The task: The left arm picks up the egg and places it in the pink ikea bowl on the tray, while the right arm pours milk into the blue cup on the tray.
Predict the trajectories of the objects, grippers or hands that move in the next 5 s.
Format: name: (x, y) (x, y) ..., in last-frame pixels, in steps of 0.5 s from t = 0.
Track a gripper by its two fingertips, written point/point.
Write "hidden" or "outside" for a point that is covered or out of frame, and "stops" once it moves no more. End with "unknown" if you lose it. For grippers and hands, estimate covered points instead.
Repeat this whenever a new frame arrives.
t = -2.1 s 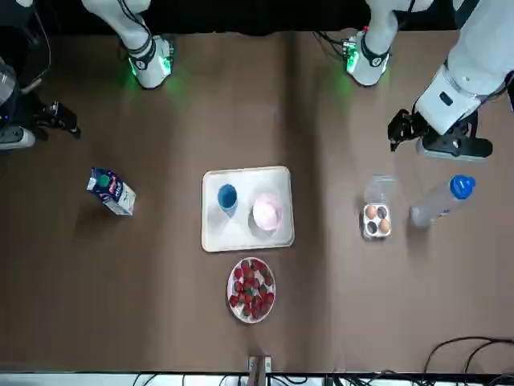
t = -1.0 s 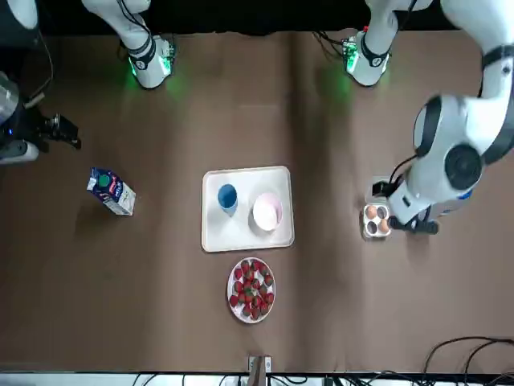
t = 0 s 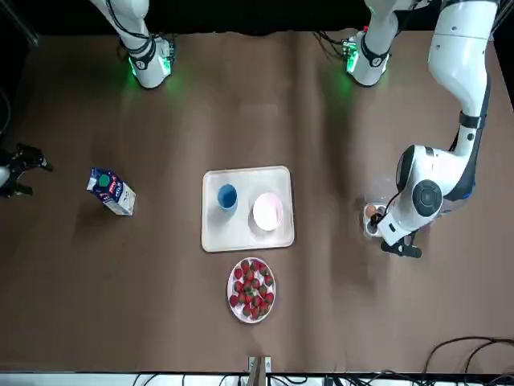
brown egg: hidden hidden hidden hidden hidden hidden (388, 209) (340, 189) (312, 189) (289, 195) (265, 200)
left gripper: (53, 168)/(32, 192) (51, 176)/(38, 205) (56, 178)/(46, 209) (67, 176)/(66, 212) (87, 179)/(87, 215) (92, 177)/(94, 212) (98, 176)/(101, 209) (98, 177)/(99, 212) (101, 178)/(101, 212) (104, 178)/(105, 212) (108, 179)/(109, 212)
right gripper: (373, 222)/(389, 228) (373, 222)/(390, 229) (373, 220)/(390, 231) (374, 220)/(390, 231) (377, 221)/(390, 230) (379, 213)/(392, 221) (381, 204)/(394, 212) (333, 185)/(347, 191) (305, 187)/(318, 192) (282, 193)/(295, 198) (259, 199)/(271, 204)

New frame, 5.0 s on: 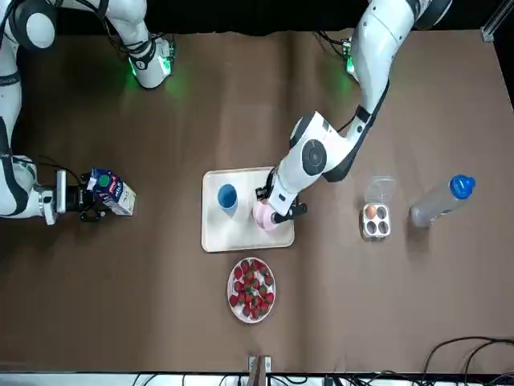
brown egg: (265, 200) (266, 208) (266, 216) (265, 217) (262, 214) stops
blue and white milk carton: (112, 192) (114, 195) (116, 198) (123, 194) (133, 187) (148, 182) (171, 185) (189, 188) (196, 188) (197, 189) (194, 192)
left gripper: (108, 179)/(109, 212) (109, 183)/(110, 214) (110, 186)/(111, 216) (116, 184)/(117, 213) (125, 178)/(125, 205) (139, 173)/(138, 199) (161, 174)/(160, 199) (179, 176)/(177, 199) (185, 177)/(184, 199) stops
right gripper: (259, 199)/(271, 204) (259, 206)/(272, 212) (260, 213)/(273, 220) (287, 208)/(300, 214) (331, 196)/(345, 201) (370, 177)/(383, 179) (387, 158)/(398, 155) (391, 155)/(401, 150) (394, 155)/(403, 150) stops

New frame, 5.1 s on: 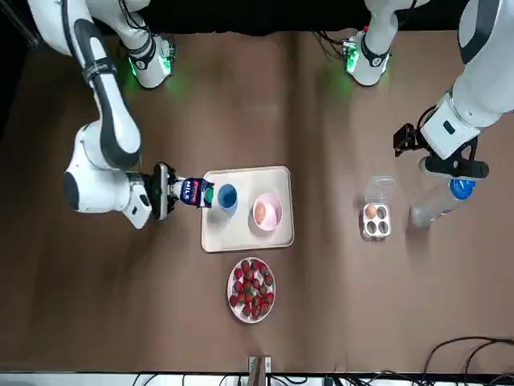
blue and white milk carton: (193, 192) (161, 188) (135, 190) (112, 188) (108, 189) stops
left gripper: (183, 179)/(181, 201) (151, 174)/(151, 201) (128, 179)/(128, 206) (106, 179)/(110, 206) (101, 180)/(104, 206) (98, 179)/(100, 205) (99, 180)/(100, 205) (102, 181)/(103, 207) (103, 180)/(105, 206) (104, 179)/(107, 207) (101, 176)/(103, 209)

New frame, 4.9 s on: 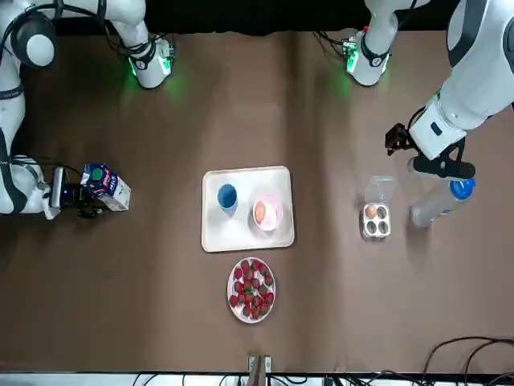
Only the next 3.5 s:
left gripper: (103, 177)/(105, 210) (96, 175)/(97, 207) (88, 173)/(89, 205) (81, 172)/(80, 203) (70, 173)/(70, 208) (73, 176)/(67, 208) (78, 180)/(64, 208) (83, 184)/(62, 207)

